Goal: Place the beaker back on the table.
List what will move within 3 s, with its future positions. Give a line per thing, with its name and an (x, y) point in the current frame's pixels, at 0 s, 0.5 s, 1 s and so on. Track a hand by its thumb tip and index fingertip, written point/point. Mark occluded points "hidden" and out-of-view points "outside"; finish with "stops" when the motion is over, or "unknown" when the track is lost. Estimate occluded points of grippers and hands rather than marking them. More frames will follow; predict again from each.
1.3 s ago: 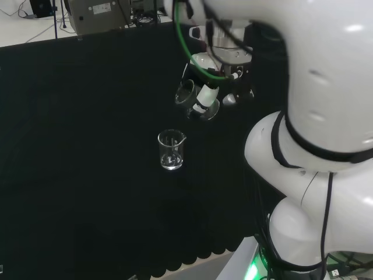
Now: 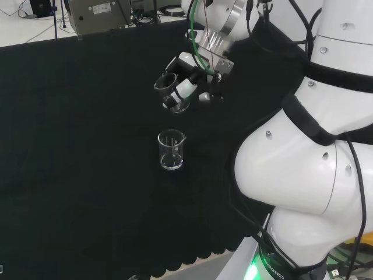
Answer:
clear glass beaker: (172, 93) (173, 93) (175, 97) (177, 96) (178, 96) stops
robot hand: (166, 105)/(163, 78) (167, 104)/(164, 79) (168, 106)/(164, 85) (171, 104)/(166, 84) (176, 98)/(170, 76) (180, 87)/(177, 60) (185, 75)/(183, 44)

